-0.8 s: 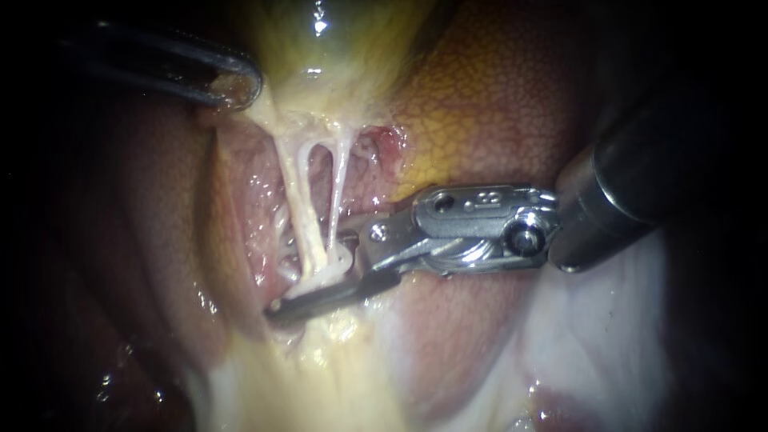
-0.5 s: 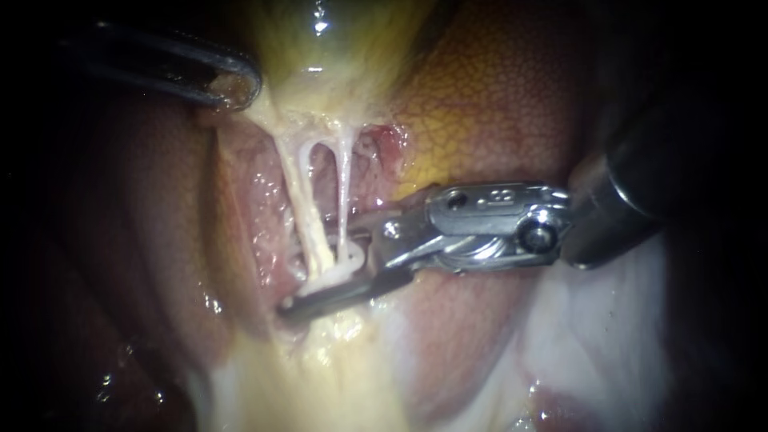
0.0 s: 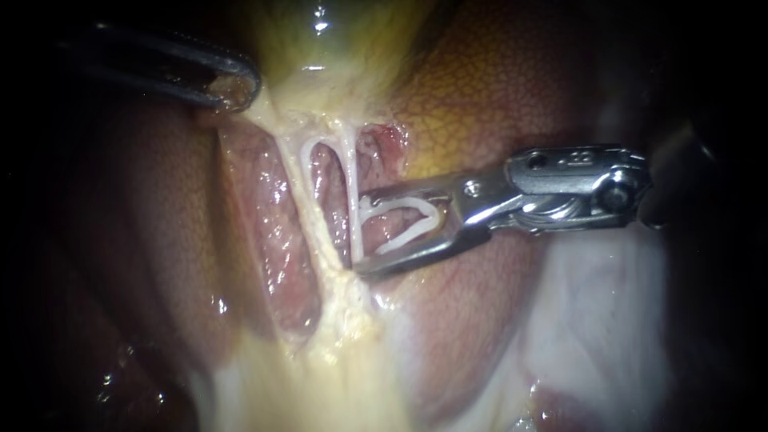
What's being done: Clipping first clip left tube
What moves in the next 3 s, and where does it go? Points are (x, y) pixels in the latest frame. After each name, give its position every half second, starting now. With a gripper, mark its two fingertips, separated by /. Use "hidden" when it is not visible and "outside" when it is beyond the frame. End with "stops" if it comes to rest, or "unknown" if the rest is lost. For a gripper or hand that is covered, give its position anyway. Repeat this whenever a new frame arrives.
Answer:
white surgical clip: (398, 223) (391, 235) (383, 246) (375, 255) (368, 250) (350, 264) (324, 290)
right gripper: (356, 199)/(356, 271) (347, 212)/(352, 286) (338, 225)/(347, 301) (329, 234)/(342, 312) (325, 231)/(333, 305) (305, 247)/(317, 319) (275, 277)/(296, 348)

